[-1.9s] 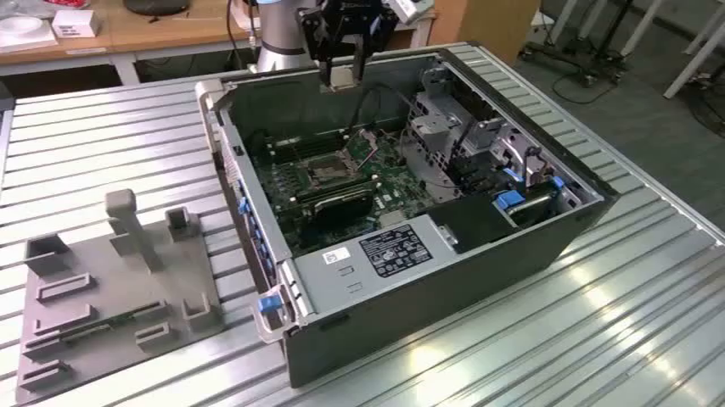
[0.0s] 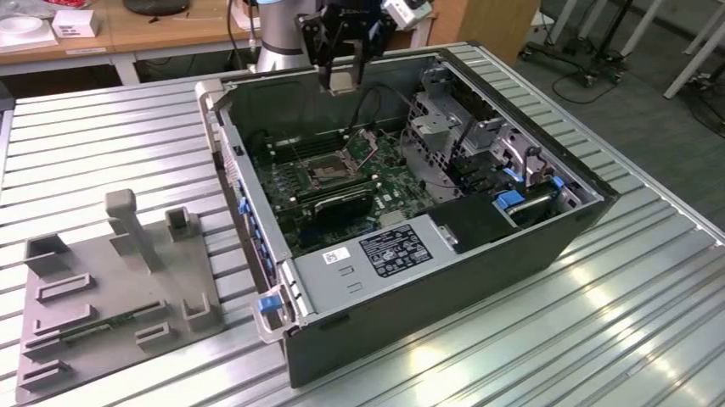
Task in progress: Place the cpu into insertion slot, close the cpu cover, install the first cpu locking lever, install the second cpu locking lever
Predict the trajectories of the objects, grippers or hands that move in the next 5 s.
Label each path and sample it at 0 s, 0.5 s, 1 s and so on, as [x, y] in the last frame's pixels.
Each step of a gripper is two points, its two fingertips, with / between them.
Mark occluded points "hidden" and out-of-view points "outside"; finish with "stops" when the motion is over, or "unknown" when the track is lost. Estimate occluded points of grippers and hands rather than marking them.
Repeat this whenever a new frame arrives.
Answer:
silver square CPU: [341, 83] [341, 84] [341, 87] [341, 90] [341, 94] [340, 99] [340, 104] [339, 109] [339, 111] stops
gripper: [354, 84]/[327, 89] [354, 88]/[327, 93] [354, 89]/[327, 94] [354, 90]/[327, 95] [353, 94]/[326, 99] [351, 98]/[325, 103] [350, 103]/[324, 108] [350, 109]/[324, 114] [349, 112]/[324, 118] stops

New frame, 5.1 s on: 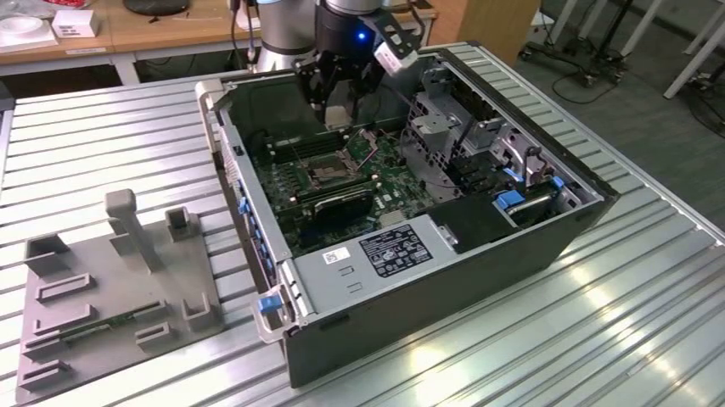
silver square CPU: [338, 116] [338, 122] [337, 126] [337, 129] [337, 131] [336, 134] [334, 137] stops
gripper: [349, 117]/[323, 123] [348, 122]/[323, 128] [348, 127]/[323, 133] [348, 129]/[323, 135] [348, 130]/[323, 135] [348, 134]/[323, 140] [346, 137]/[321, 143] stops

